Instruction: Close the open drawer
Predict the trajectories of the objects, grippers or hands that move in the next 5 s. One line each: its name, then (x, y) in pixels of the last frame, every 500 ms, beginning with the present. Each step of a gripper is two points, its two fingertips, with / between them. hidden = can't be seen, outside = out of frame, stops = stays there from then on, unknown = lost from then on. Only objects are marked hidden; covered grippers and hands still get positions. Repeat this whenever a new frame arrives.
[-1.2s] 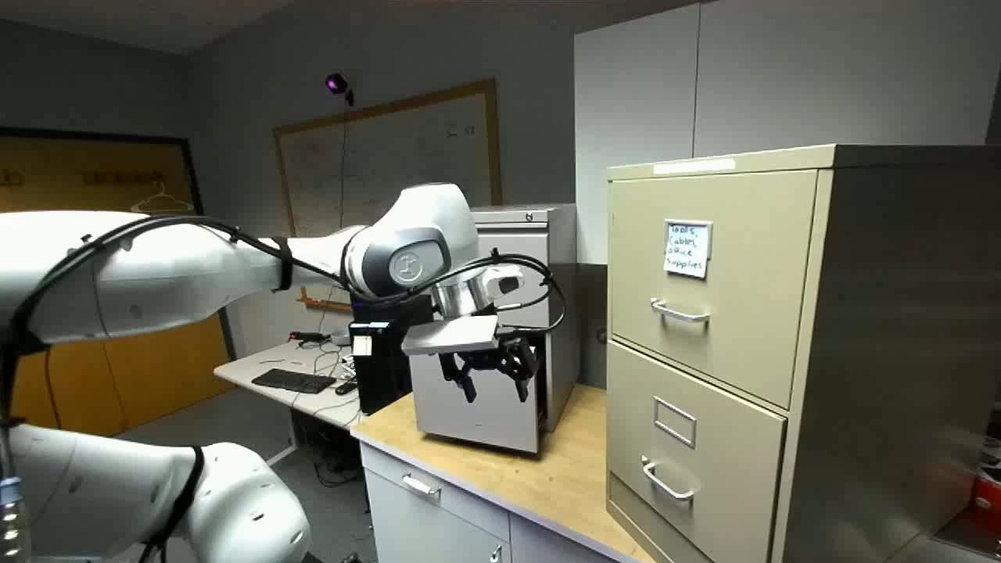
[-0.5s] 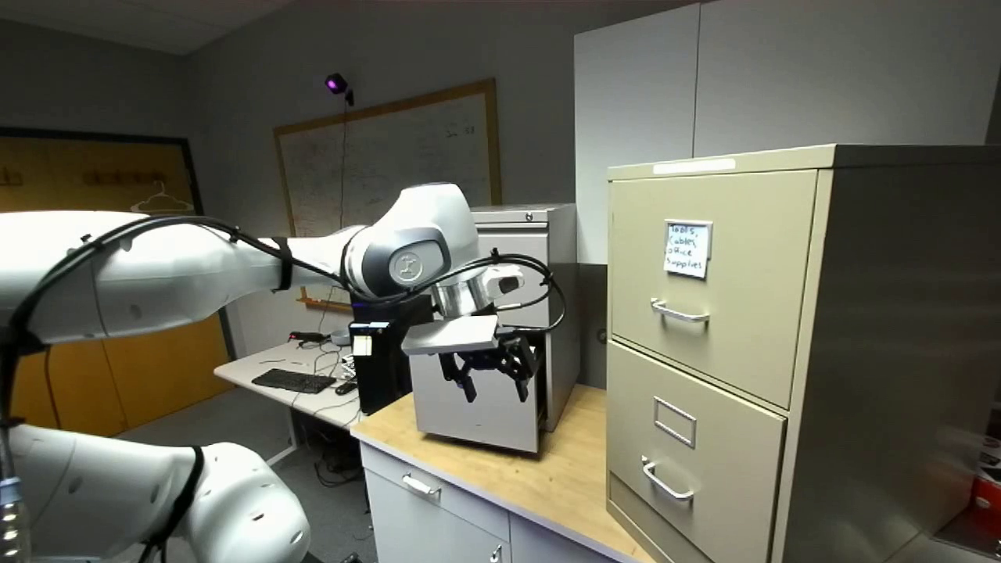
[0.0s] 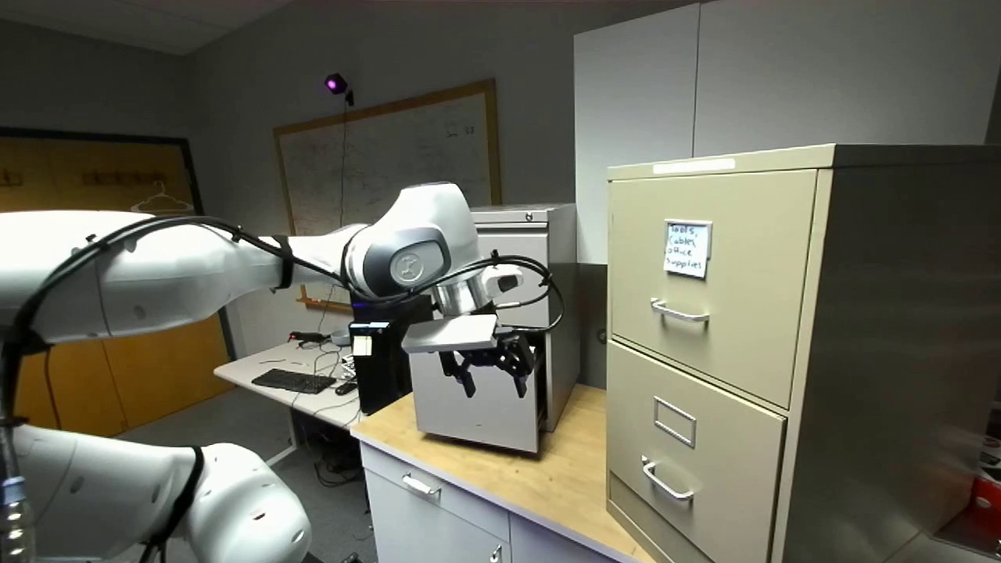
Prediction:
gray file cabinet drawer: (477, 393) (477, 393) (477, 393) (477, 393) (477, 393) (477, 393) (479, 391) (482, 387) (486, 383) (490, 379) (494, 375)
gripper: (522, 394)/(474, 394) (514, 370)/(471, 369) (499, 362)/(472, 359) (487, 368)/(482, 367) (488, 363)/(488, 362) (496, 365)/(496, 365) (500, 363)/(500, 363) (501, 358)/(501, 358) (494, 343)/(494, 343) (496, 336)/(496, 335) (494, 335)/(494, 334)

